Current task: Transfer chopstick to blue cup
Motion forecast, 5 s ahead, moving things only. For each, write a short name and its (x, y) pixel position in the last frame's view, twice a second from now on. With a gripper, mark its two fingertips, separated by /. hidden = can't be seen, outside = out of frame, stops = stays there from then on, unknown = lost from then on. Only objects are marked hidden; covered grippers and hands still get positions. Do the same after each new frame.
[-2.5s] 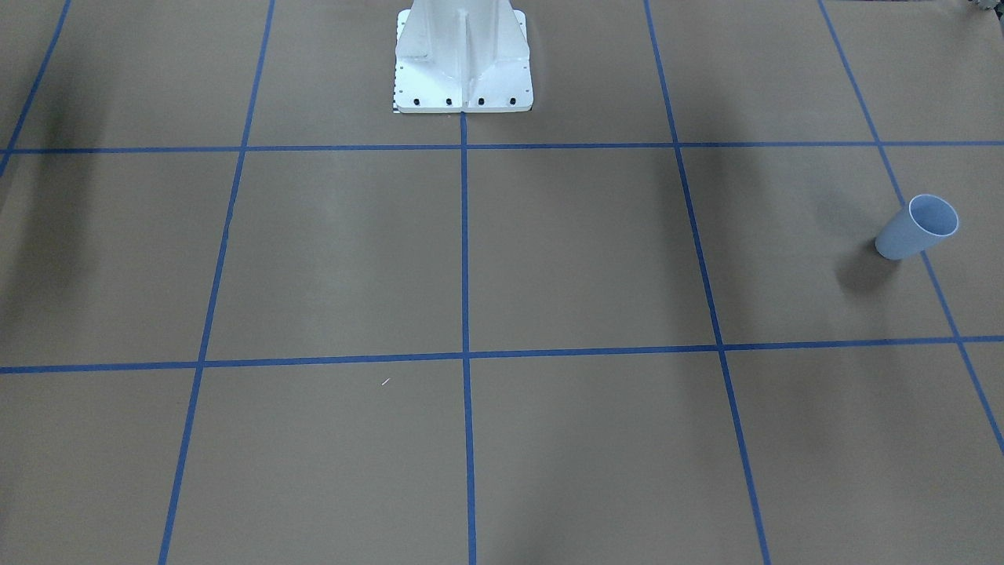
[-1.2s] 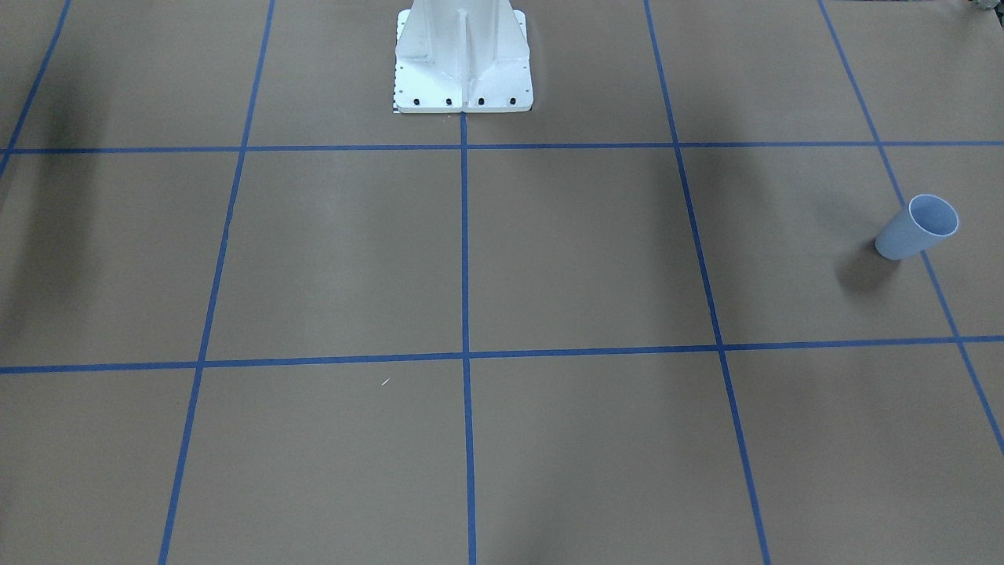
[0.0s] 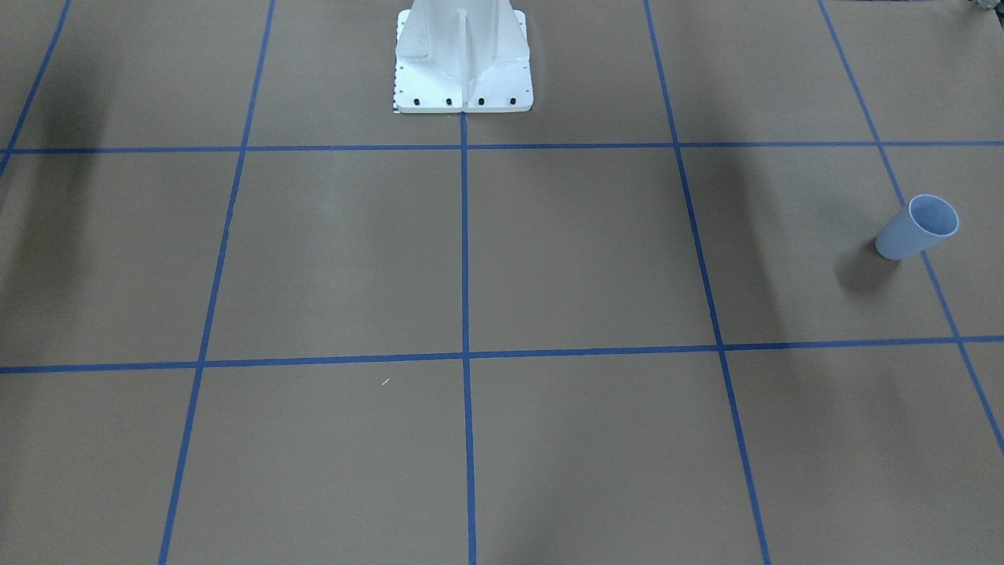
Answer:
blue cup: (916, 228) (916, 228) (916, 228) (905, 228) (844, 236) (712, 252) (579, 260) (455, 230) (455, 221) (455, 213) (458, 213)
robot's left gripper: outside outside/(962, 227) (981, 238)/(937, 226) (943, 238)/(937, 236) (914, 242)/(912, 241) (787, 266)/(784, 265) (565, 257)/(562, 256) (478, 228)/(475, 228) (468, 219)/(465, 219) (483, 210)/(480, 210) (483, 212)/(480, 212)

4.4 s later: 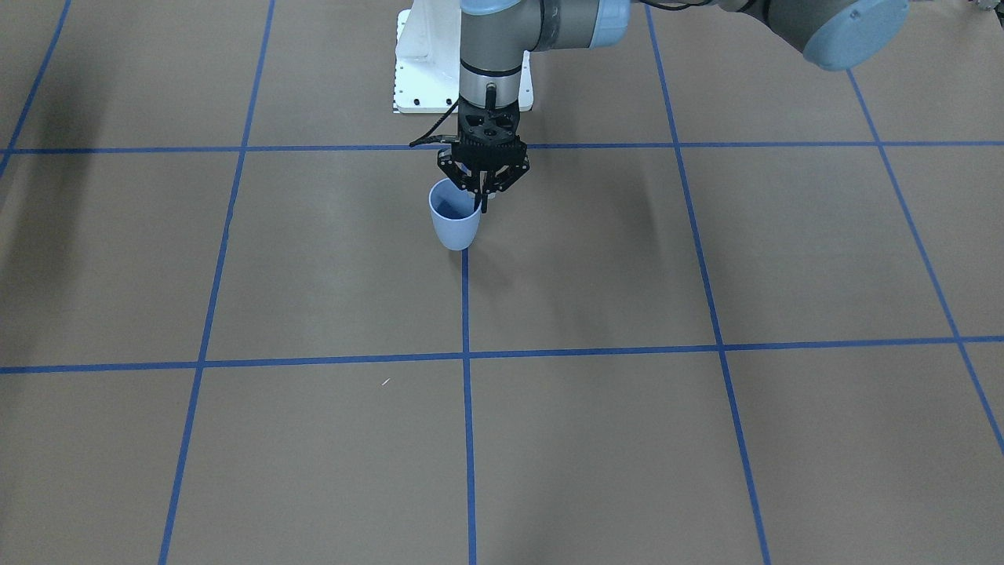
robot's left gripper: (482, 210)/(479, 210) (483, 211)/(480, 211) (488, 202)/(464, 199) (581, 220)/(519, 206) (799, 274)/(731, 247) outside/(936, 264) outside/(969, 264) stops

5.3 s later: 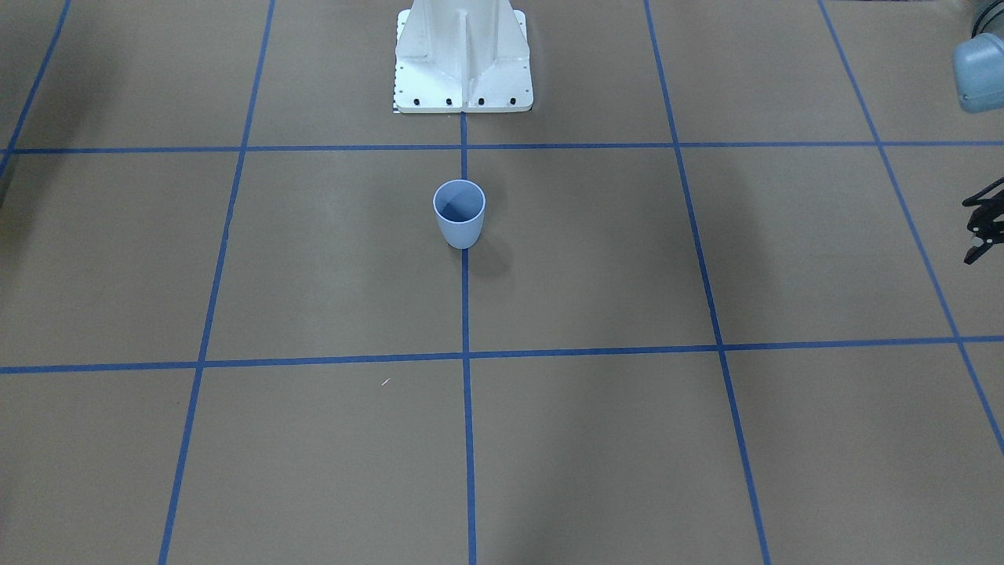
pink chopstick: hidden hidden hidden hidden hidden hidden (78, 201) (190, 203) (315, 204) (400, 203) (422, 195)
robot's left gripper: outside/(969, 263) outside/(969, 263) outside/(968, 264) outside/(984, 253) outside outside stops
robot's right gripper: outside outside outside outside outside outside outside (136, 196)/(130, 194) (288, 184)/(282, 181) (369, 187)/(363, 185) (391, 179)/(385, 176)

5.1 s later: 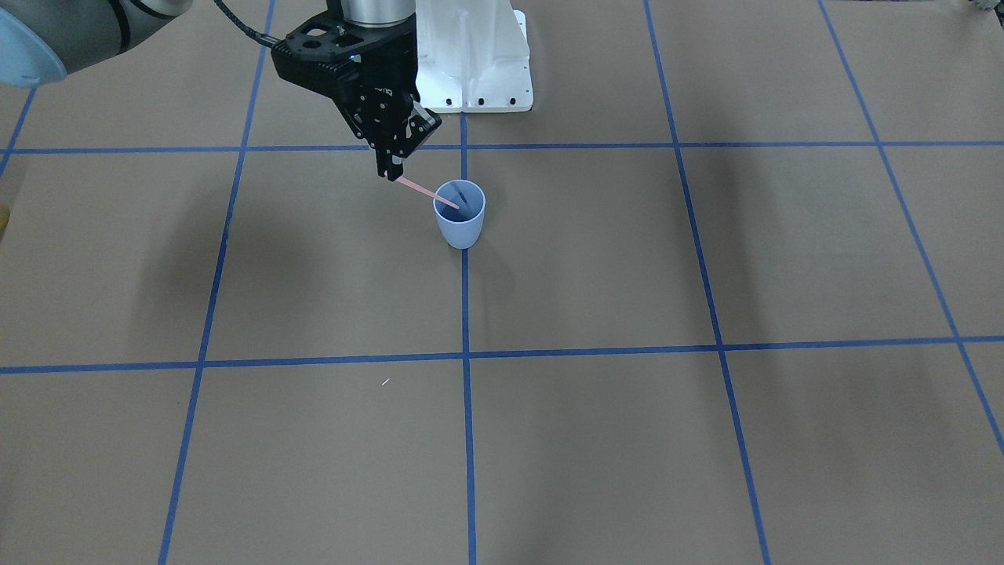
robot's right gripper: (393, 178)/(387, 176) (401, 185)/(394, 182) (431, 187)/(378, 166) (344, 221)/(270, 197) (82, 266)/outside outside outside outside outside outside outside

